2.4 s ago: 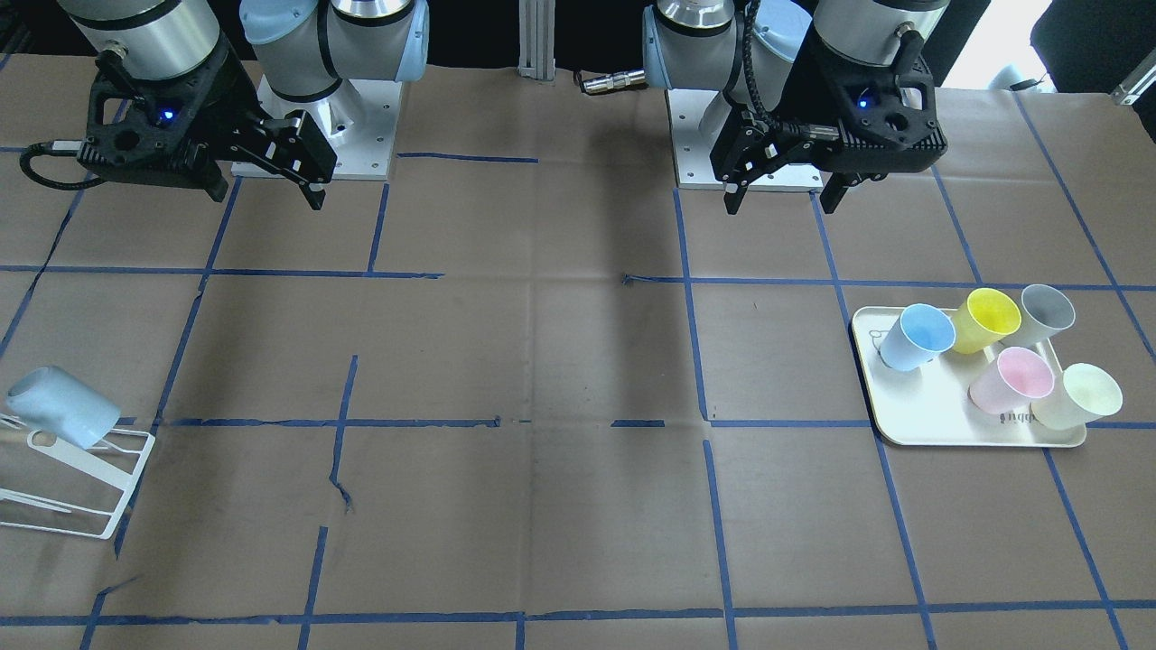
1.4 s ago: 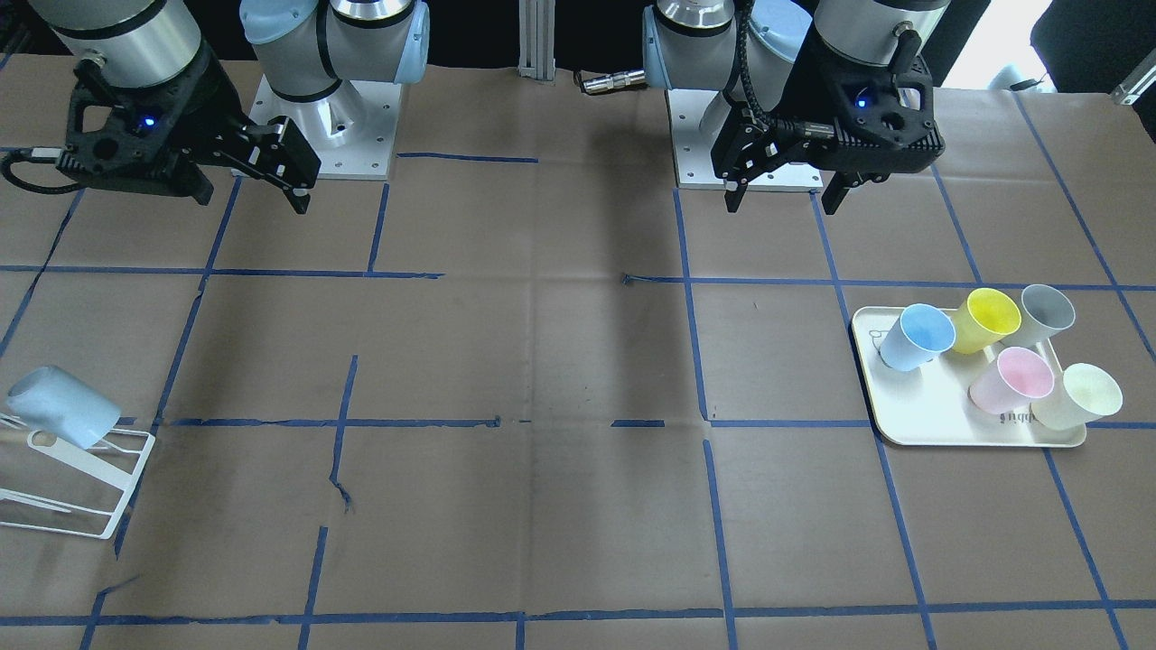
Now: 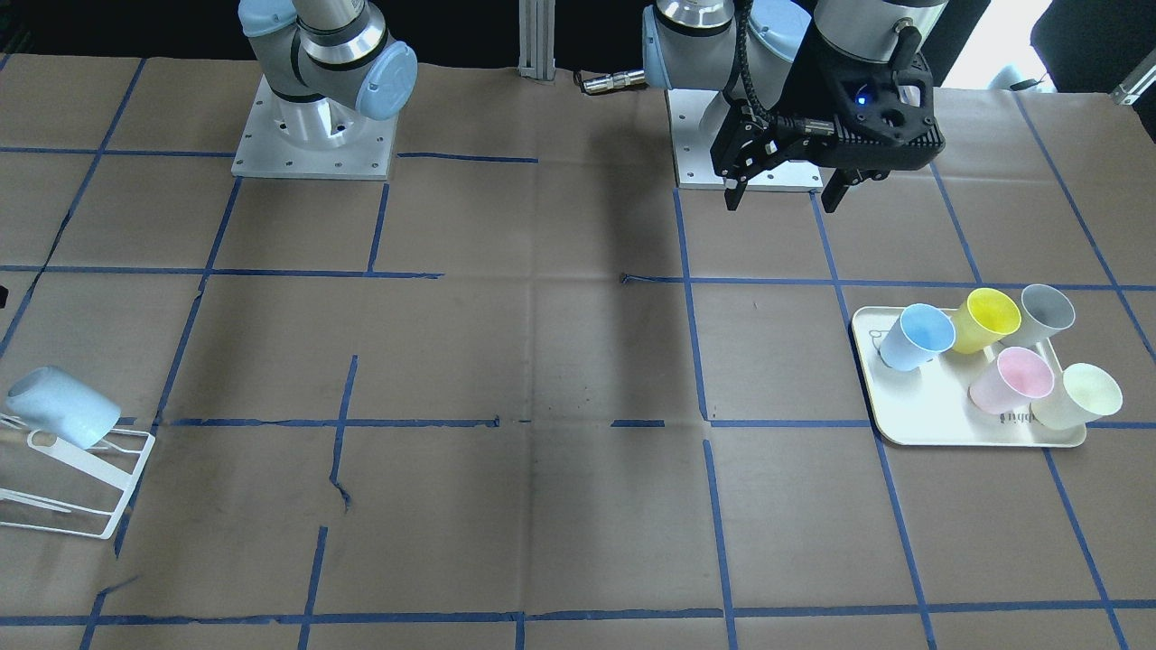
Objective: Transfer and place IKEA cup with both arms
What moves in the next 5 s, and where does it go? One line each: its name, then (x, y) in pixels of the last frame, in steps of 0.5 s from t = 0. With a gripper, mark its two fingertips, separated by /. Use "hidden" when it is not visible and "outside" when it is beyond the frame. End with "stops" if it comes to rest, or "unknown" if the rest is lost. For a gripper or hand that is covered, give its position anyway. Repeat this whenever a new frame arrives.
light blue cup: (63, 406) (63, 406) (63, 406) (63, 406) (63, 406) (54, 398) (44, 389) (52, 312) (62, 227) (145, 199) (241, 182)
robot's left gripper: (822, 207)/(734, 205) (823, 205)/(735, 203) (823, 204)/(735, 202) (823, 204)/(735, 202) (823, 204)/(735, 202) (823, 203)/(735, 201) (823, 204)/(735, 202) (822, 205)/(734, 202) (821, 205)/(734, 202) (814, 205)/(728, 200) (795, 203)/(720, 186)
robot's right gripper: (1, 305)/outside (41, 358)/outside (83, 373)/outside (95, 384)/(13, 399) (97, 387)/(20, 400) (89, 389)/(30, 398) (73, 369)/(12, 378) (61, 315)/outside (85, 187)/(24, 201) (210, 99)/(176, 137) (271, 97)/(262, 151)

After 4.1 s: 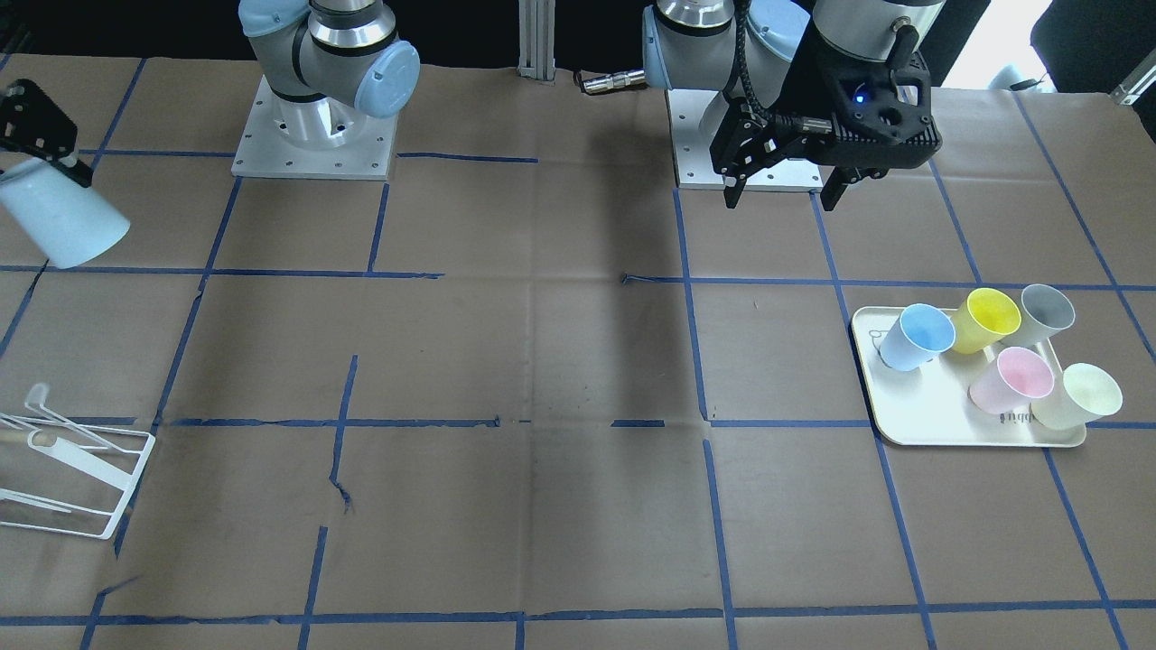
light blue cup: (63, 215) (159, 197) (255, 179) (335, 161) (374, 144) (397, 137) (408, 137) (415, 138) stops
robot's left gripper: (821, 205)/(734, 202) (811, 204)/(726, 199) (800, 202)/(728, 182) (805, 190)/(755, 153) (705, 202)/(683, 152) (618, 181)/(613, 110) (554, 180)/(541, 112) (494, 171)/(472, 105) (481, 149)/(457, 78) (475, 152)/(453, 79) (457, 122)/(448, 93)
robot's right gripper: (102, 170)/(45, 187) (223, 93)/(192, 135) (277, 102)/(271, 156) (335, 119)/(341, 169) (379, 97)/(383, 143) (395, 82)/(396, 129) (404, 86)/(406, 132) (413, 88)/(415, 135) stops

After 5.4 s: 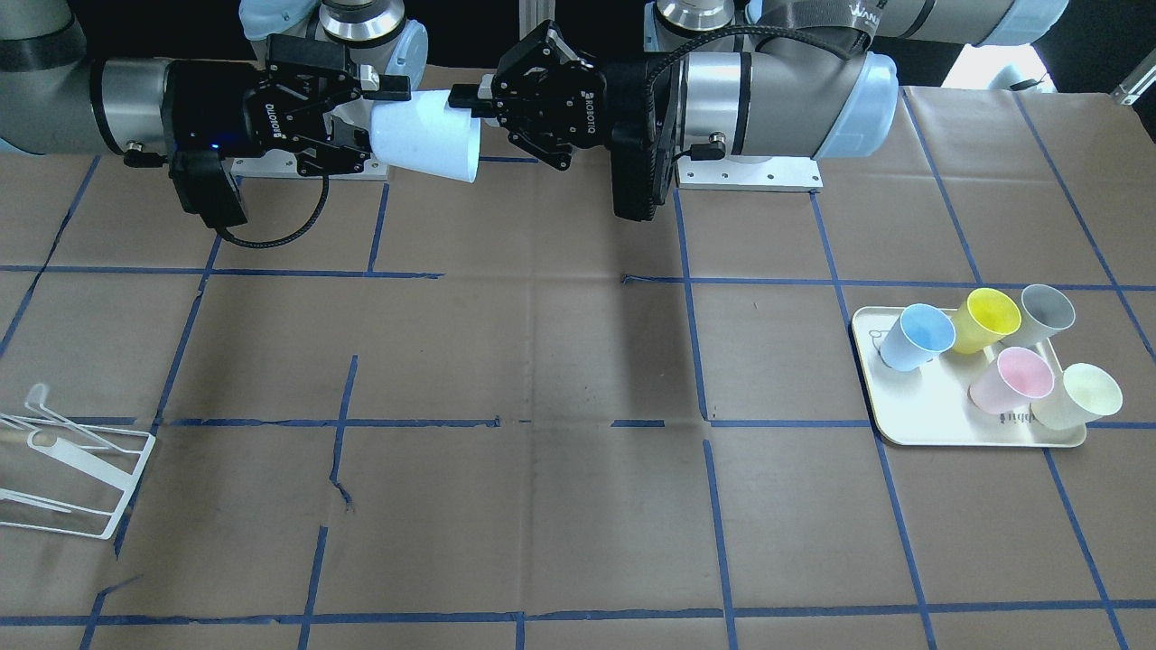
light blue cup: (426, 137) (429, 134) (431, 130) (433, 127) (562, 196) (697, 269) (832, 342) (917, 374) (927, 383) stops
robot's left gripper: (452, 98)/(451, 95) (451, 93)/(451, 90) (457, 91)/(457, 88) (530, 131)/(528, 129) (641, 207)/(639, 206) (767, 280)/(764, 279) (858, 333)/(856, 332) (920, 360)/(917, 359) (921, 370)/(919, 370) (919, 372)/(915, 371) (959, 381)/(896, 364)
robot's right gripper: (413, 90)/(415, 137) (403, 85)/(408, 146) (362, 101)/(369, 168) (296, 144)/(276, 200) (314, 190)/(241, 218) (335, 233)/(242, 226) (336, 259)/(247, 247) (334, 245)/(244, 233) (320, 240)/(228, 227) (312, 239)/(219, 225) (312, 237)/(219, 223)

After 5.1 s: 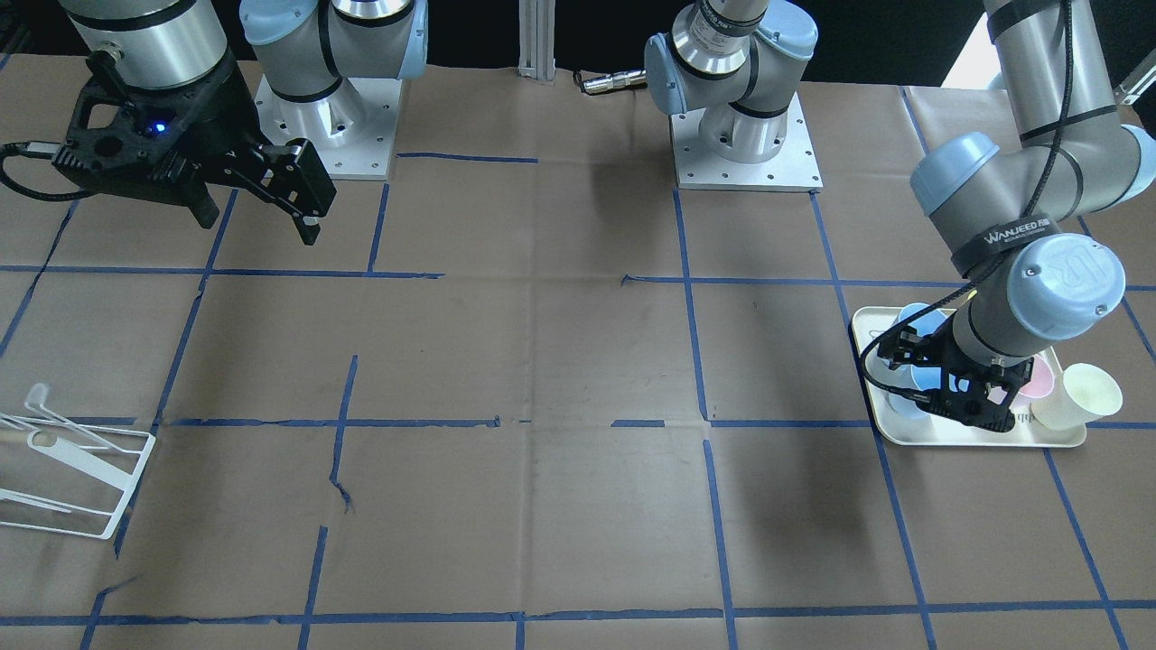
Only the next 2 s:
robot's left gripper: (962, 381)/(893, 362) (900, 351)/(821, 325) (767, 264)/(681, 253) (773, 220)/(683, 214) (818, 220)/(729, 220)

